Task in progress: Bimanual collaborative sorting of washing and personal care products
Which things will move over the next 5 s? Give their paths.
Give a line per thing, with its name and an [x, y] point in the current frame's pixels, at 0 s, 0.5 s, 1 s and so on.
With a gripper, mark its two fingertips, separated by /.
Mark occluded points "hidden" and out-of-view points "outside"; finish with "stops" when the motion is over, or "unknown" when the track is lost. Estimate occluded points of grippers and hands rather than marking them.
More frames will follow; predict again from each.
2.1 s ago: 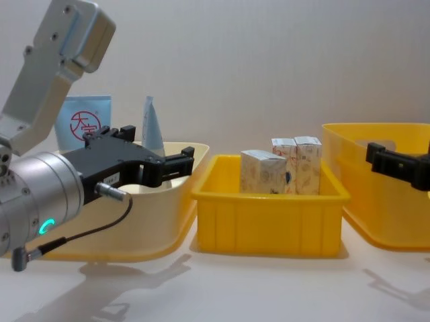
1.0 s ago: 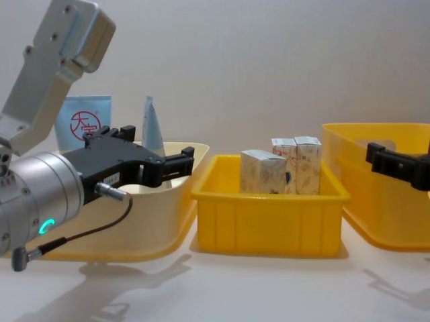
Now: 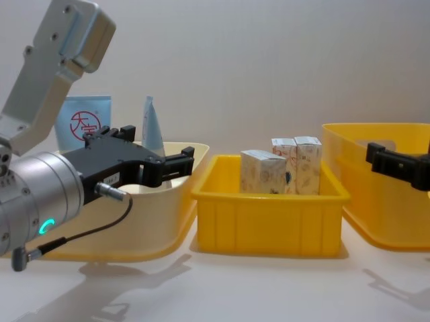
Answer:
patterned white soap box: [263, 189] [263, 189] [263, 189] [263, 189] [263, 189] [263, 189] [263, 189] [263, 189] [260, 189] [259, 173] [288, 132]
right gripper: [370, 152]/[429, 148] [344, 129]/[407, 123] [315, 128]/[373, 125] [286, 126]/[339, 127] [269, 136]/[317, 138] [251, 147]/[299, 147] [235, 158]/[283, 155] [230, 162]/[274, 159] [235, 163]/[263, 160] [240, 146]/[261, 143] [269, 106]/[290, 102]

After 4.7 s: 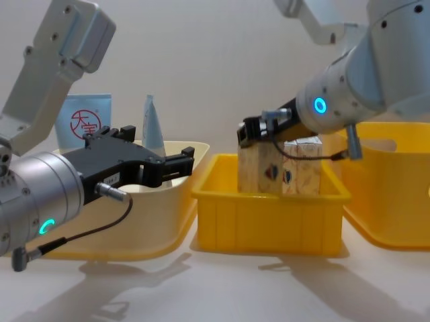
patterned white soap box: [260, 162] [306, 112] [357, 78] [425, 106] hidden hidden hidden hidden hidden hidden hidden
left gripper: [130, 131]/[189, 153] [130, 131]/[189, 153] [130, 131]/[189, 153] [130, 131]/[189, 153] [130, 131]/[189, 153] [126, 122]/[185, 143] [117, 106]/[176, 125] [109, 97]/[167, 112] [112, 107]/[168, 120] [115, 118]/[169, 129] [120, 131]/[171, 140]
right gripper: [241, 135]/[262, 132] [288, 86]/[309, 82] [341, 49]/[361, 46] [417, 64]/[429, 62] outside outside outside outside outside outside outside

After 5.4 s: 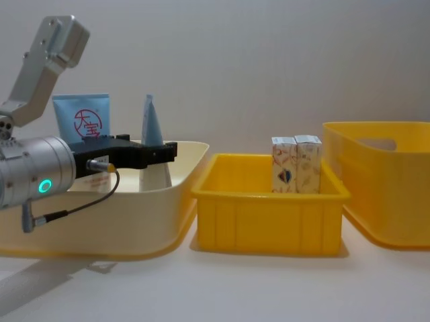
blue and white cleanser tube: [155, 162] [154, 162] [154, 162] [153, 161] [153, 160] [156, 143] [165, 85] [184, 34] [193, 18] [199, 12] [203, 12]
left gripper: [124, 140]/[173, 148] [130, 143]/[174, 150] [135, 145]/[174, 152] [142, 147]/[172, 153] [148, 147]/[168, 151] [151, 131]/[171, 135] [160, 78]/[181, 80] [178, 15]/[198, 16] [185, 1]/[205, 1] [190, 0]/[210, 0] [194, 0]/[213, 0]
right gripper: outside outside outside outside outside outside outside outside outside [410, 46]/[429, 39] [381, 32]/[428, 25]

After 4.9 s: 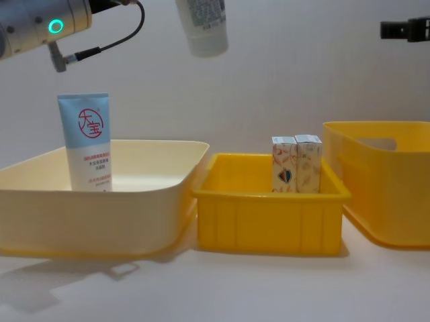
blue and white cleanser tube: [201, 11] [209, 12] stops
left gripper: [192, 0]/[212, 0] [201, 0]/[220, 0] outside outside outside outside outside outside outside outside outside
right gripper: [384, 30]/[429, 23] [368, 44]/[422, 34] [345, 58]/[393, 41] [331, 59]/[377, 41] [310, 53]/[355, 35] [289, 49]/[333, 28] [251, 40]/[296, 15] [201, 36]/[249, 7] [191, 36]/[242, 5] [197, 33]/[248, 2] [187, 31]/[239, 1]

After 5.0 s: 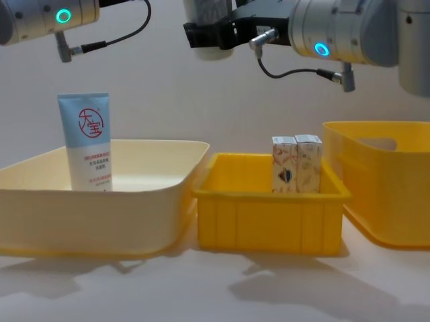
blue and white cleanser tube: [208, 13] [208, 13] [208, 13] [209, 12] [210, 12] [210, 12] [210, 12] [210, 10] [233, 5] [308, 6] hidden
right gripper: [187, 31]/[239, 1] [182, 31]/[230, 2] [183, 30]/[220, 7] [185, 29]/[215, 10] [186, 28]/[212, 12] [186, 28]/[212, 12] [186, 28]/[212, 12] [186, 26]/[211, 10] [208, 7]/[234, 2] [284, 13]/[309, 2] [347, 21]/[364, 8]

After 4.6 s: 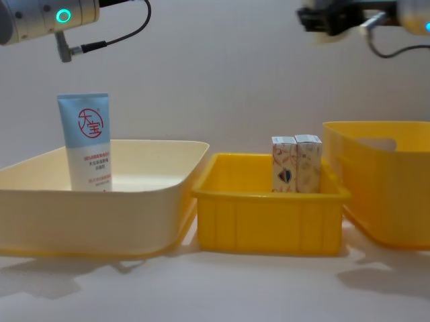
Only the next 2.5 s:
blue and white cleanser tube: [326, 7] hidden hidden hidden [419, 149] hidden
right gripper: [301, 16]/[326, 2] [359, 23]/[373, 10] [416, 29]/[421, 17] outside outside outside

